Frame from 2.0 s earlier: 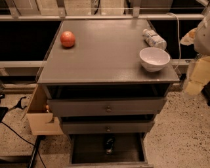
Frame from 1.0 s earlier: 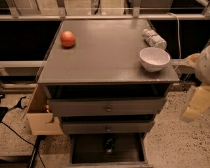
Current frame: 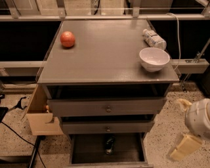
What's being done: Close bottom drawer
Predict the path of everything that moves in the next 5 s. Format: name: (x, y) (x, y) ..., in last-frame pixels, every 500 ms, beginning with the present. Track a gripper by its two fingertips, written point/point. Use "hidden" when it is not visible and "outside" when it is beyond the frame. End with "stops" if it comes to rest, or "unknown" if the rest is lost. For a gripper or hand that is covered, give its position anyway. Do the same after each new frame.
robot gripper with yellow fingers: (176, 102)/(171, 158) (172, 116)/(168, 166) (172, 119)/(167, 167) (175, 130)/(171, 167) (180, 146)/(176, 167) (176, 147)/(172, 167) (176, 147)/(171, 167) (170, 149)/(165, 167) (166, 154)/(161, 167) (164, 159)/(159, 167) (163, 160)/(158, 167)

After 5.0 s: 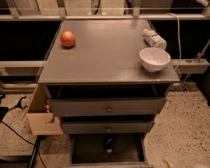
robot gripper with yellow fingers: (163, 160)/(158, 167) (160, 165)/(156, 167) outside outside outside outside outside outside outside outside outside

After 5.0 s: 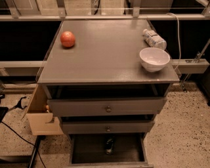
gray wooden drawer: (108, 151) (108, 151) (108, 151) (108, 151) (108, 150) (108, 149) (108, 148) stops
dark green can: (109, 145) (109, 145) (109, 145) (109, 144) (109, 144) (109, 142) (109, 140) (109, 140) stops
robot gripper with yellow fingers: outside outside outside outside outside (127, 167)/(128, 167) (125, 167)/(126, 167) (123, 167)/(123, 167) (122, 167)/(123, 167) (121, 167)/(122, 167) outside

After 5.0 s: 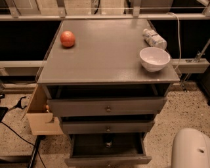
gray wooden drawer: (108, 147) (108, 147) (108, 147) (108, 147) (108, 147) (108, 146) (108, 144) (108, 143) (108, 141) (107, 136) (107, 131)
dark green can: (109, 138) (109, 138) (109, 138) (109, 138) (109, 138) (109, 138) (109, 136) (109, 135) (108, 132) hidden hidden
robot gripper with yellow fingers: outside outside outside (120, 167)/(121, 167) (117, 164)/(117, 167) (116, 163)/(116, 167) (115, 161)/(116, 166) (115, 159)/(115, 164) (115, 156)/(115, 160) (115, 149)/(115, 153) (115, 143)/(115, 147)

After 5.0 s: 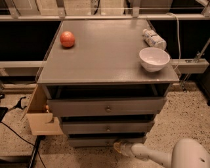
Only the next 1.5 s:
robot gripper with yellow fingers: (115, 143)/(115, 147) (115, 144)/(115, 147) (115, 145)/(116, 149) (118, 151)/(118, 155)

